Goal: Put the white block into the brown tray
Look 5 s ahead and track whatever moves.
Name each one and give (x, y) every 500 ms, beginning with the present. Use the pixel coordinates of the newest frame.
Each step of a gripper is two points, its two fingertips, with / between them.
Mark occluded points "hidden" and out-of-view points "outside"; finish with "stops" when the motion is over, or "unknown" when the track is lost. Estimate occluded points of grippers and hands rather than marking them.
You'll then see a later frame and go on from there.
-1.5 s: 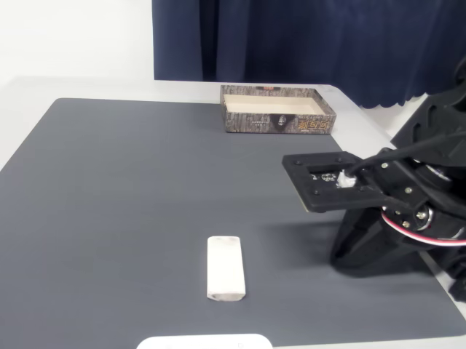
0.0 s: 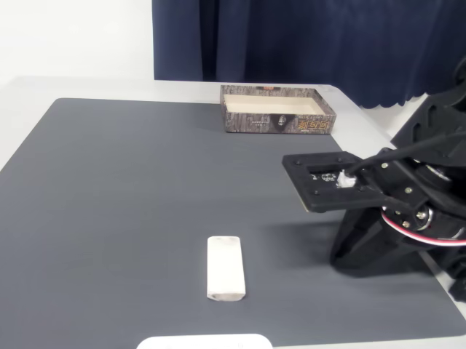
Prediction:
gripper: (342, 258)/(342, 258) (342, 258)/(342, 258) (342, 258)/(342, 258) (342, 258)/(342, 258) (342, 258)/(342, 258) (342, 258)/(342, 258) (350, 256)/(350, 256) (351, 229)/(351, 229) (319, 233)/(319, 233) (283, 244)/(283, 244) (247, 249)/(247, 249)

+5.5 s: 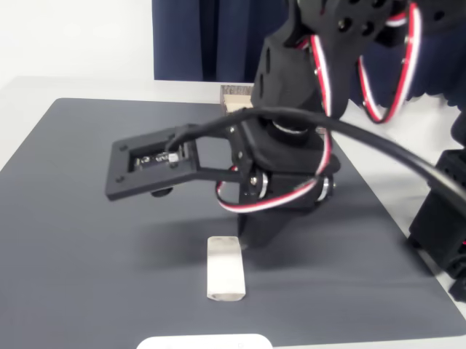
gripper: (243, 246)/(243, 246) (250, 237)/(254, 253) (244, 235)/(244, 235) (246, 242)/(246, 242) (243, 243)/(243, 243) (231, 237)/(231, 237) (226, 237)/(245, 239) (222, 237)/(261, 241) (213, 243)/(268, 248) (205, 252)/(261, 257) (200, 266)/(254, 270)

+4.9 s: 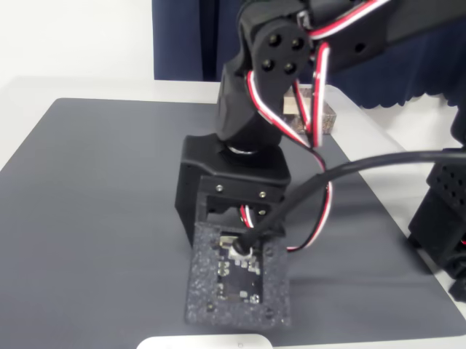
white block: hidden hidden hidden hidden hidden (224, 190) (220, 106) (241, 92) (260, 84) (270, 90) (274, 100)
gripper: (201, 264)/(256, 267) (199, 266)/(243, 269) (201, 268)/(233, 269) (204, 268)/(225, 269) (213, 249)/(234, 253) (205, 170)/(222, 181) (214, 98)/(223, 109) (243, 84)/(245, 92) (251, 78)/(252, 85) (275, 81)/(276, 89) (270, 95)/(272, 102)

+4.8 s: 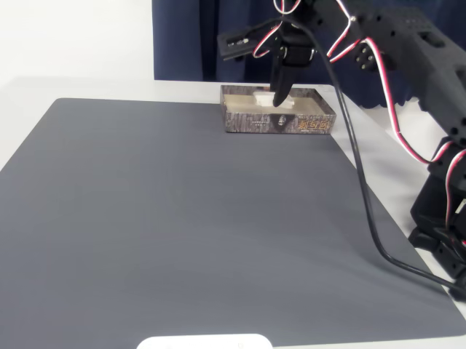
white block: (274, 100) (275, 101) (274, 106) (272, 116) stops
gripper: (270, 97)/(273, 104) (270, 95)/(273, 102) (269, 96)/(275, 112) (267, 96)/(270, 104) (243, 65)/(243, 65) (232, 85)/(232, 85) (239, 148)/(239, 148) (278, 198)/(278, 198) (307, 209)/(307, 209) (326, 230)/(326, 230) (340, 252)/(340, 252)

